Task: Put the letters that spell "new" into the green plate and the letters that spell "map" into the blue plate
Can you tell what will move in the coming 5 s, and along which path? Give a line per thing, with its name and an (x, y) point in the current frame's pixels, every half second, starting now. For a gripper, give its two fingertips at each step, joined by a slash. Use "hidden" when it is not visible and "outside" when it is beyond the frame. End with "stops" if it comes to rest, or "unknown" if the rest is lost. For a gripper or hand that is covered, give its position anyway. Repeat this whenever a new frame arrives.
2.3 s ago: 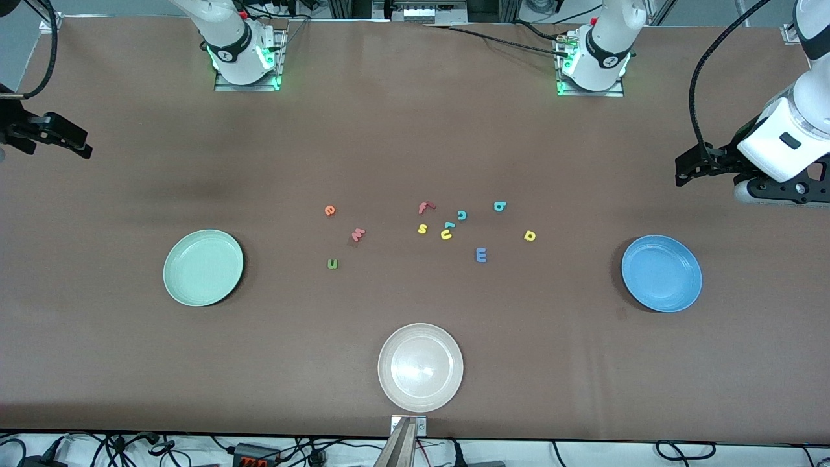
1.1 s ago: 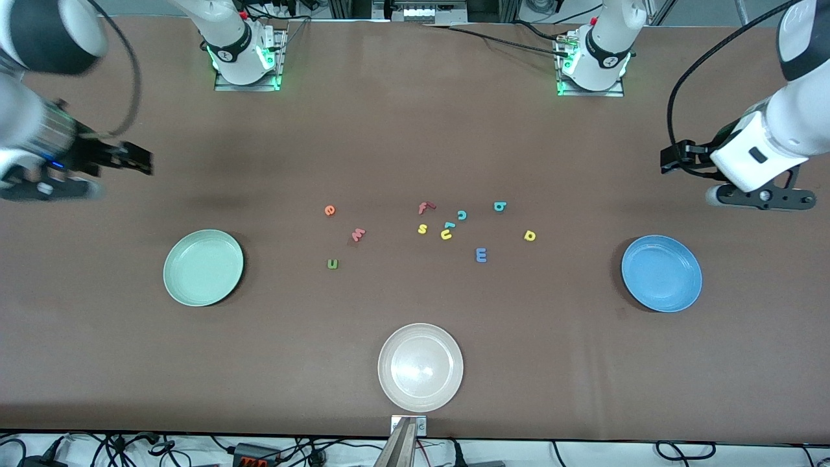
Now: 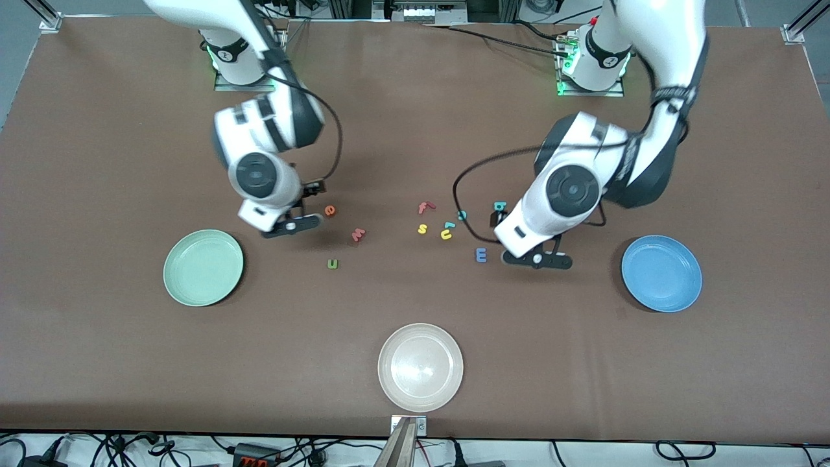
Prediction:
blue letter m: (481, 256) hidden hidden hidden hidden hidden hidden hidden (643, 279) stops
robot's left gripper: (502, 226)/(541, 230) (478, 257)/(513, 257) (464, 257)/(494, 256) (472, 254)/(482, 255) (513, 256)/(524, 256) (633, 265)/(645, 268) (645, 269)/(657, 272) (599, 259)/(633, 269) (522, 228)/(556, 239) (516, 222)/(547, 235) (519, 227)/(547, 240)
robot's right gripper: (277, 201)/(313, 193) (293, 209)/(324, 202) (308, 209)/(334, 203) (311, 211)/(336, 206) (316, 212)/(338, 207) (319, 212)/(336, 208) (323, 212)/(333, 210) (266, 236)/(277, 235) (178, 243)/(188, 243) (187, 257)/(201, 256) (192, 268)/(228, 263)

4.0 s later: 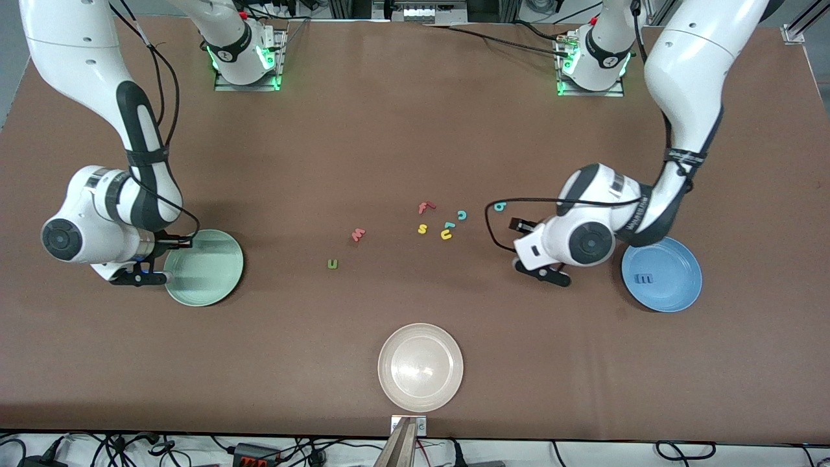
robot's left gripper: (520, 227)/(553, 238) (517, 222)/(548, 235) (520, 227)/(546, 240) (525, 233)/(540, 240) (539, 236)/(549, 240) (623, 245)/(634, 248) (635, 248)/(649, 251) (587, 238)/(622, 249) (489, 201)/(522, 213) (485, 192)/(512, 209) (488, 194)/(514, 213)
robot's right gripper: (179, 243)/(189, 243) (187, 257)/(201, 256) (194, 268)/(231, 263) (241, 273)/(276, 263) (289, 273)/(322, 270) (307, 270)/(337, 271) (320, 267)/(344, 268) (321, 268)/(341, 269) (327, 268)/(337, 269) (300, 270)/(309, 271) (211, 254)/(221, 253)

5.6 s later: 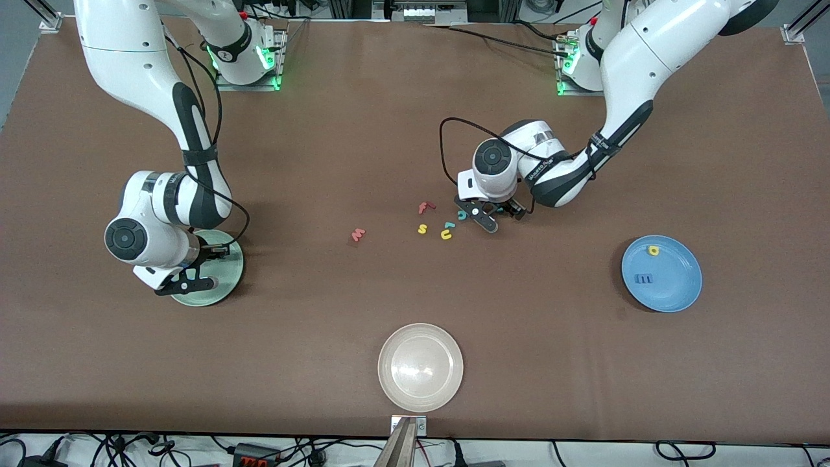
robot's left gripper: (488, 195)/(512, 213) (499, 205)/(508, 212) (502, 209)/(511, 216) (582, 236)/(594, 243) (647, 251)/(661, 256) (631, 257)/(665, 270) (636, 237)/(683, 248) (636, 203)/(690, 207) (657, 190)/(706, 183) (667, 177)/(716, 174) (667, 178)/(715, 175)
robot's right gripper: (208, 258)/(221, 256) (221, 258)/(258, 257) (289, 237)/(319, 252) (332, 235)/(357, 257) (342, 234)/(364, 254) (353, 230)/(373, 248) (354, 231)/(371, 246) (353, 230)/(369, 244) (350, 228)/(367, 244) (349, 232)/(360, 243) (347, 236)/(355, 243)

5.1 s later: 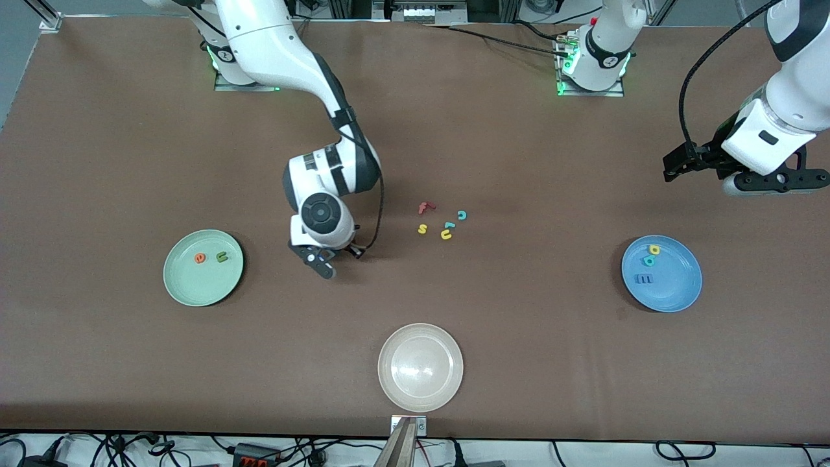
robot's right gripper: (340, 239)/(348, 246) (234, 248)/(246, 253) (190, 253)/(202, 256) (196, 269)/(214, 274) (150, 254)/(189, 264) (86, 200)/(136, 208) (32, 181)/(86, 190) (7, 183)/(63, 190) (12, 169)/(67, 176) (25, 156)/(80, 162) (35, 139)/(88, 145)

